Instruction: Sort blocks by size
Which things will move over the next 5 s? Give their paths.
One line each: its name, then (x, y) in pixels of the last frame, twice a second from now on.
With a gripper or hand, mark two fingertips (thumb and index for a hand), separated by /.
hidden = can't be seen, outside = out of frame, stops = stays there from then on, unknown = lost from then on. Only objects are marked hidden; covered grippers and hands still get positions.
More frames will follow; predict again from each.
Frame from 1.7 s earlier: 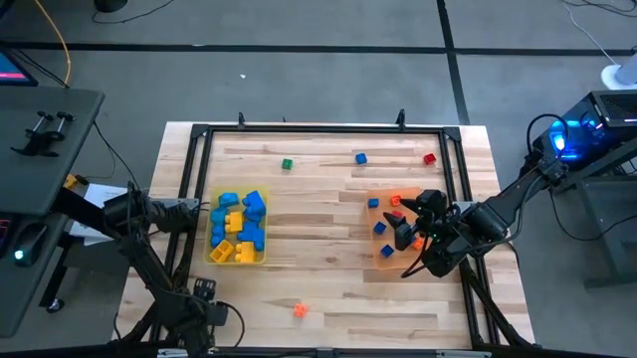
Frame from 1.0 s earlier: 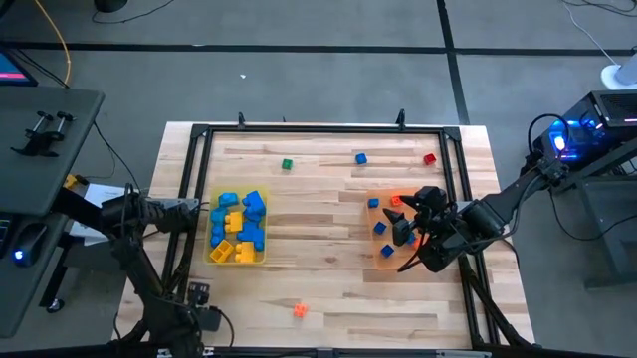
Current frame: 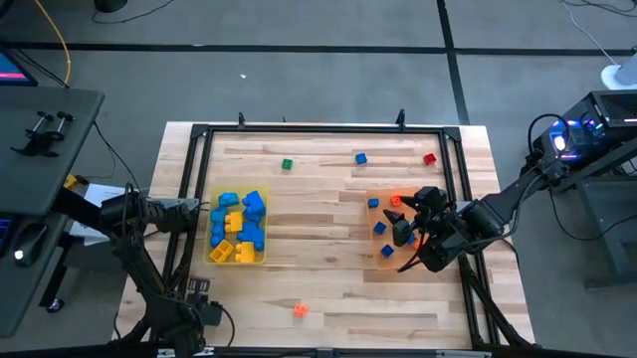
small green block: hidden (253, 282) hidden hidden hidden (374, 212) stops
small orange block: (300, 310) (300, 310) (300, 310) (300, 310) (300, 310) (300, 310) hidden hidden hidden hidden (375, 217)
robot's left gripper: (201, 307)/(199, 318) (213, 314)/(211, 322) (325, 239)/(325, 247) (390, 219)/(392, 225) (390, 198)/(398, 217) (346, 262)/(340, 289) (306, 308)/(294, 335) (302, 300)/(296, 327) (302, 302)/(299, 320) (334, 266)/(335, 273) (383, 200)/(385, 205)
robot's right gripper: (384, 210)/(400, 199) (382, 221)/(396, 208) (386, 210)/(398, 197) (389, 198)/(402, 187) (389, 197)/(402, 186) (386, 205)/(398, 192) (384, 211)/(396, 196) (384, 212)/(396, 197) (384, 212)/(397, 197) (386, 203)/(399, 190) (389, 182)/(402, 175)

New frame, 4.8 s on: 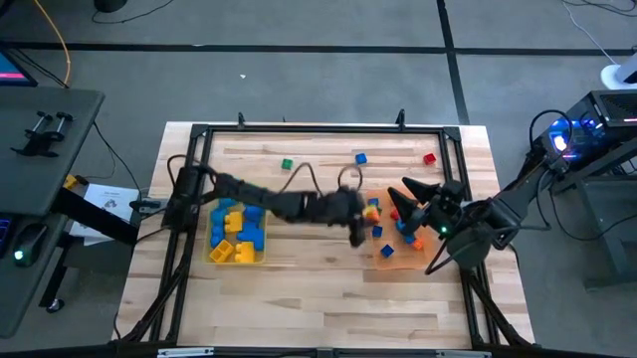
small orange block: (372, 216) (380, 218) (387, 220) stops
small blue block: (360, 158) (360, 158) (360, 158) (360, 158) (360, 158) (360, 158) hidden hidden hidden hidden (398, 209)
robot's left gripper: (373, 219)/(375, 224) (391, 187)/(396, 199) (354, 189)/(360, 208) (299, 189)/(304, 200) (298, 175)/(303, 183) (298, 177)/(304, 183) (299, 181)/(304, 188) (300, 185)/(303, 193) (298, 173)/(302, 180) (295, 163)/(299, 166) (277, 152)/(293, 158)
robot's right gripper: (390, 187)/(403, 178) (387, 178)/(401, 171) (386, 176)/(400, 169) (364, 156)/(381, 156) (362, 145)/(379, 143) (356, 156)/(371, 152) (356, 162)/(370, 158) (363, 156)/(369, 152) (384, 199)/(392, 196) (388, 210)/(406, 205) (373, 186)/(391, 180)

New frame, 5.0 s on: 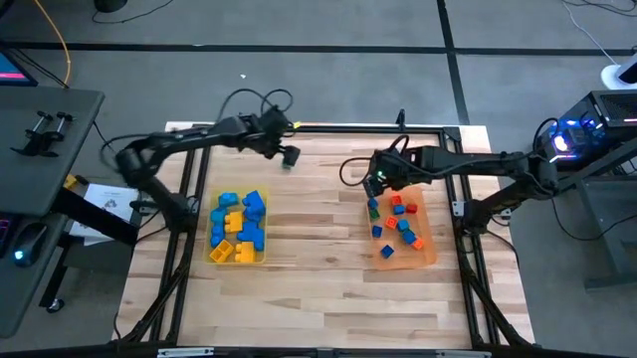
small green block: (287, 164) (303, 167) (320, 170) (338, 176) (359, 191) (381, 207) (386, 210) stops
small red block: hidden hidden hidden hidden hidden (429, 158) (429, 158) (429, 158) (429, 158) (420, 162) (412, 167)
robot's left gripper: (277, 152)/(293, 158) (281, 157)/(299, 163) (289, 166)/(293, 167) (342, 177)/(343, 181) (377, 200)/(378, 204) (383, 198)/(387, 213) (359, 163)/(361, 176) (322, 156)/(326, 168) (321, 167)/(325, 178) (322, 172)/(324, 183) (323, 181)/(323, 193)
robot's right gripper: (373, 186)/(391, 180) (372, 187)/(390, 180) (372, 186)/(390, 178) (357, 177)/(372, 169) (380, 138)/(393, 135) (380, 139)/(393, 133) (415, 146)/(436, 146) (420, 156)/(438, 150) (418, 160)/(436, 155) (408, 165)/(426, 162) (401, 173)/(417, 166)

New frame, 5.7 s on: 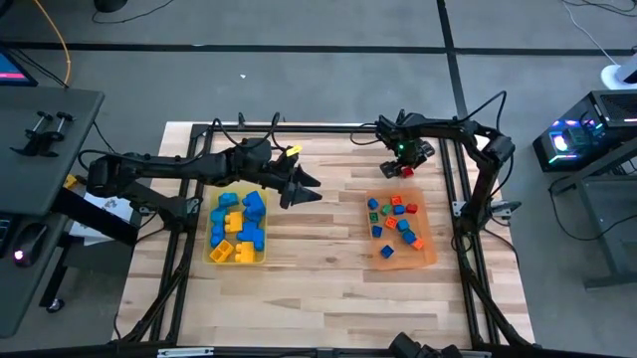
small red block: (407, 171) hidden hidden hidden (395, 214) stops
robot's left gripper: (321, 186)/(322, 198) (317, 183)/(314, 197) (283, 158)/(278, 176) (274, 164)/(267, 177) (266, 159)/(261, 174) (248, 165)/(247, 166) (248, 173)/(248, 173) (255, 179)/(255, 179) (252, 180)/(252, 180) (251, 188)/(251, 189) (251, 192)/(251, 192)
robot's right gripper: (401, 177)/(414, 170) (406, 175)/(412, 172) (394, 177)/(401, 174) (386, 204)/(398, 199) (385, 203)/(399, 196) (377, 203)/(390, 196) (372, 212)/(384, 204) (393, 226)/(398, 221) (391, 196)/(391, 196) (387, 215)/(387, 215) (393, 219)/(393, 219)

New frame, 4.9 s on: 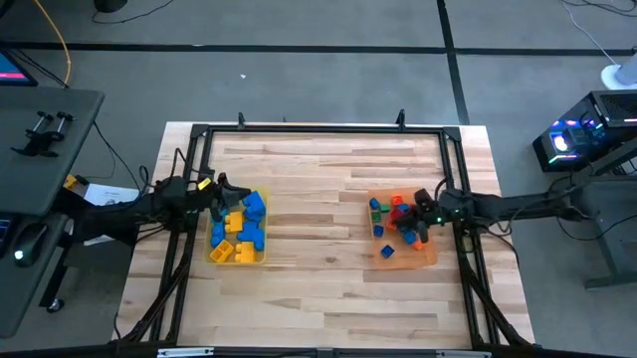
robot's right gripper: (392, 223)/(392, 223) (404, 205)/(404, 205) (403, 211)/(403, 211) stops

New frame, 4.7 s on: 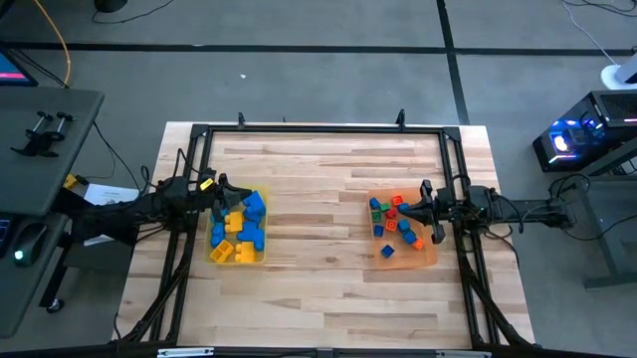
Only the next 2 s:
human hand: outside (0, 278)/(13, 265) (4, 265)/(27, 241) (2, 256)/(23, 233) (2, 253)/(24, 229)

